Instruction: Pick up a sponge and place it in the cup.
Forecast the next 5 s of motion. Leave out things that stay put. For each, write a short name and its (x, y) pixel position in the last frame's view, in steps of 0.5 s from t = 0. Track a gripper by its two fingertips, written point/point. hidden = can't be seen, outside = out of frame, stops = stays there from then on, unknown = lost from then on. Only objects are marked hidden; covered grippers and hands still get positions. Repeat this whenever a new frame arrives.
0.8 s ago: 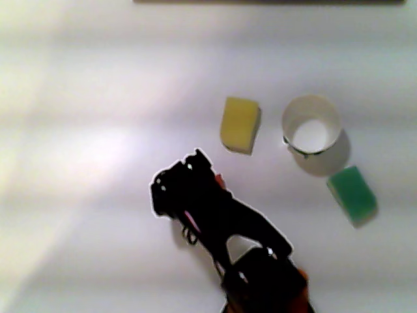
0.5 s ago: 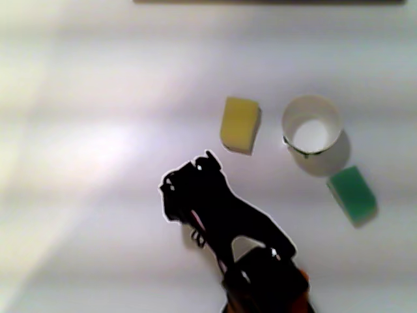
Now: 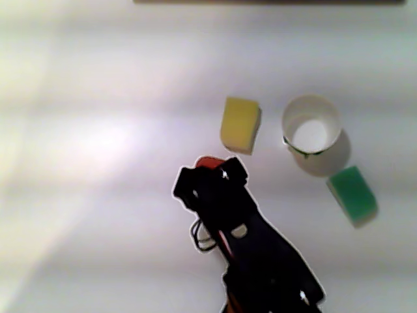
red sponge: (207, 181) (265, 120) (309, 92) (317, 100) (314, 115) (311, 125) stops
black robot gripper: (199, 179)/(214, 193) (254, 121)/(270, 135) (297, 90)/(311, 107) (305, 95)/(318, 113) (291, 96)/(305, 115) (275, 105)/(288, 120) (268, 128)/(278, 135) (275, 139)/(280, 142) (267, 147)/(272, 149) (266, 168)/(272, 172) (266, 185)/(272, 190)

